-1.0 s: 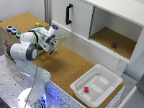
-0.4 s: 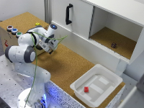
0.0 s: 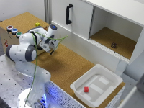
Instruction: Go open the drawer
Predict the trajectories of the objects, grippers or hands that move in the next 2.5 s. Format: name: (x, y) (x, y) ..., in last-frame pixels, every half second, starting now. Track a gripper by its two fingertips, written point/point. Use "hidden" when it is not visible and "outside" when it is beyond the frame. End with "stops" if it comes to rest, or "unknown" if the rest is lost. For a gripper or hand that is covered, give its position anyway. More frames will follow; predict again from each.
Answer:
wooden drawer with black handle: (37, 46) (37, 46) (38, 47) (39, 47) (41, 49) (42, 50)
gripper: (51, 48)/(47, 44) (50, 46)/(49, 45) (50, 46)/(49, 45) (52, 48)/(50, 46) (53, 49)/(52, 48) (55, 51)/(54, 49)

